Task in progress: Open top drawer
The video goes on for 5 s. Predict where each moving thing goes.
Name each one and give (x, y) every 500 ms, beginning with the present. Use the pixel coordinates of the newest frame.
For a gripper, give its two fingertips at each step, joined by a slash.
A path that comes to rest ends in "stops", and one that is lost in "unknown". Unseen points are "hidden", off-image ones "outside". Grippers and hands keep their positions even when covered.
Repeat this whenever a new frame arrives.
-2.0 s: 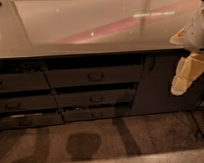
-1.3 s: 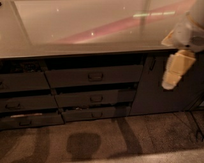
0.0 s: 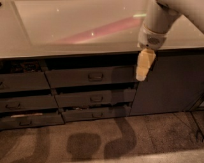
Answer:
robot gripper: (138, 46)/(140, 80) (141, 53)/(146, 95) (141, 55)/(148, 101) (140, 56)/(149, 101) (140, 55)/(148, 99) (140, 54)/(148, 96) (141, 53)/(146, 87) (141, 54)/(147, 90) (142, 57)/(148, 97) (141, 60)/(148, 102) (142, 61)/(148, 103)

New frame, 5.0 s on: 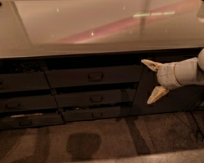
robot gripper: (142, 61)/(148, 103) (140, 61)/(147, 103) (136, 62)/(145, 103) (136, 61)/(145, 99) (137, 60)/(145, 96) (137, 60)/(145, 93) (138, 60)/(145, 93) (139, 60)/(146, 91) (140, 60)/(146, 92) (140, 63)/(147, 96) (140, 64)/(146, 97)

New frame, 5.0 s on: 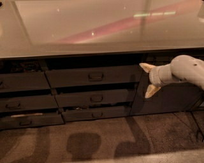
robot gripper: (140, 64)/(146, 97) (139, 63)/(145, 96) (132, 62)/(139, 95) (125, 61)/(133, 93) (123, 60)/(132, 89) (125, 62)/(134, 89) (126, 62)/(135, 89) (129, 62)/(136, 89) (132, 63)/(138, 89) (132, 63)/(135, 83) (132, 63)/(133, 76)

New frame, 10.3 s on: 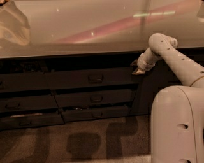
dark gray drawer: (94, 74) (94, 74) (94, 74) (94, 75) (94, 75) (94, 76) (94, 76) (94, 77) (94, 78) (94, 78) (94, 80)
robot gripper: (131, 65)/(132, 74) (131, 66)/(133, 75) (131, 66)/(133, 75) (131, 67)/(133, 76) (131, 67)/(133, 77) (132, 68)/(134, 78) (132, 69)/(134, 79) (132, 69)/(134, 79) (133, 70)/(134, 80) (133, 71)/(135, 81) (133, 73)/(135, 82)

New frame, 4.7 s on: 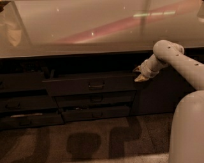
dark gray drawer: (94, 78) (95, 80) (95, 80) (95, 81) (95, 82) (95, 82) (95, 83) (95, 83) (95, 85) stops
robot gripper: (133, 71)/(135, 81) (133, 73)/(135, 83) (135, 74)/(136, 84) (134, 74)/(136, 84) (135, 75)/(136, 85) (135, 76)/(137, 86) (135, 78)/(137, 88) (134, 78)/(137, 88) (135, 80)/(138, 89) (136, 81)/(139, 90) (136, 81)/(139, 91)

